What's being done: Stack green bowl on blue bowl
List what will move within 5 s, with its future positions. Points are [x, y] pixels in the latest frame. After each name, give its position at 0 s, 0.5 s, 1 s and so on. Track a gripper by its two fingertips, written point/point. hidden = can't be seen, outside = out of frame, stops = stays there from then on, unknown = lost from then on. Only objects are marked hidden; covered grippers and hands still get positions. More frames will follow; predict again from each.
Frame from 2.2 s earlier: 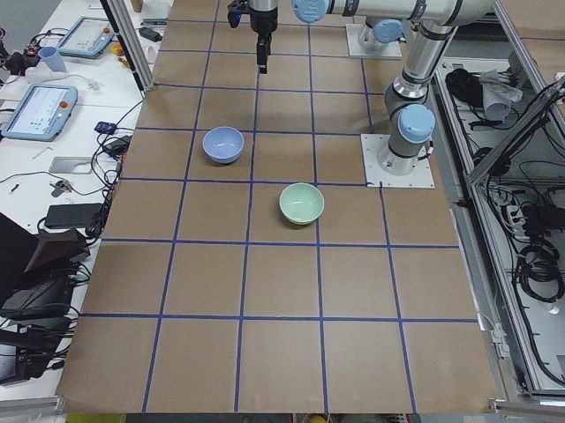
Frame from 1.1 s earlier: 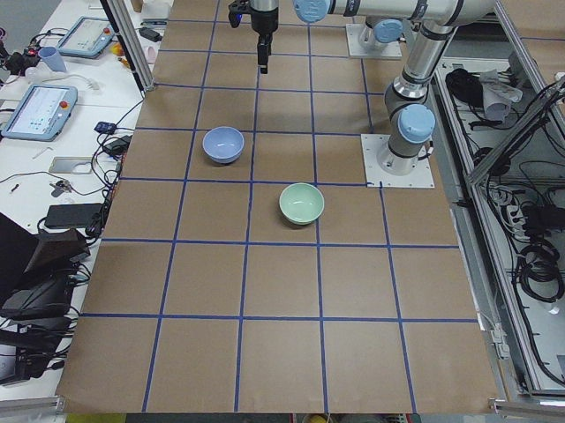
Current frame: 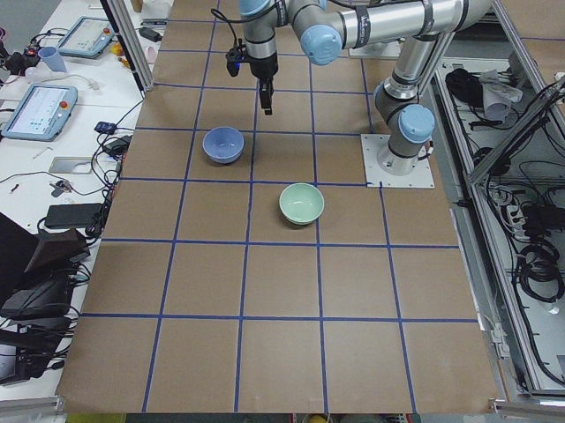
black two-finger gripper: [268, 115]/[267, 105] [278, 158]/[275, 149] [286, 194]/[285, 183] [293, 225]/[293, 212] [295, 237]/[295, 222] [297, 242]/[298, 226] [299, 241]/[300, 225] [301, 241]/[301, 224] [302, 239]/[302, 224] [303, 236]/[303, 223] [294, 229]/[294, 217]

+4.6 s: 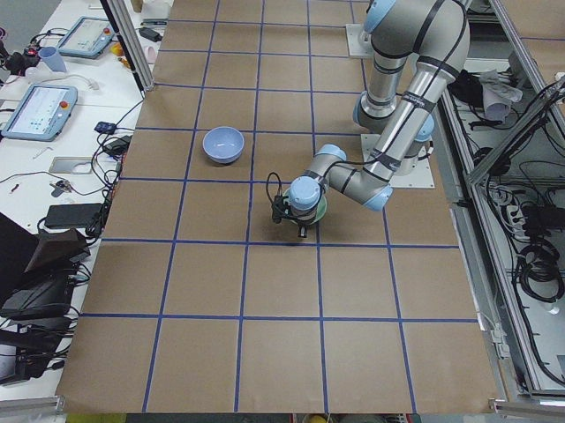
green bowl: [305, 204] [294, 195] [284, 186] [267, 170] [246, 151] [232, 135] [219, 130] [218, 130] [218, 131] [219, 133] [222, 142]
black two-finger gripper: [303, 235]/[303, 223] [291, 227]/[292, 215] [279, 219]/[280, 207] [261, 204]/[263, 192] [241, 182]/[242, 172] [227, 165]/[228, 155] [216, 156]/[217, 147] [216, 156]/[216, 147] [217, 157]/[218, 148] [219, 158]/[219, 149] [221, 161]/[220, 150]

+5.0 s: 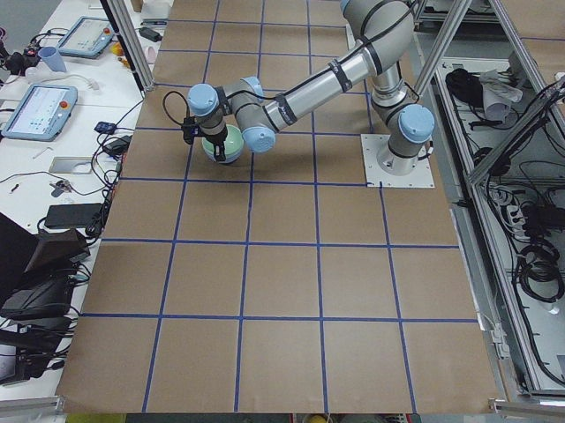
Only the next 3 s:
black two-finger gripper: [221, 161]/[220, 150] [225, 152]/[223, 142] [234, 125]/[232, 116] [244, 96]/[243, 87] [249, 82]/[248, 74] [252, 78]/[251, 69] [253, 75]/[252, 66]

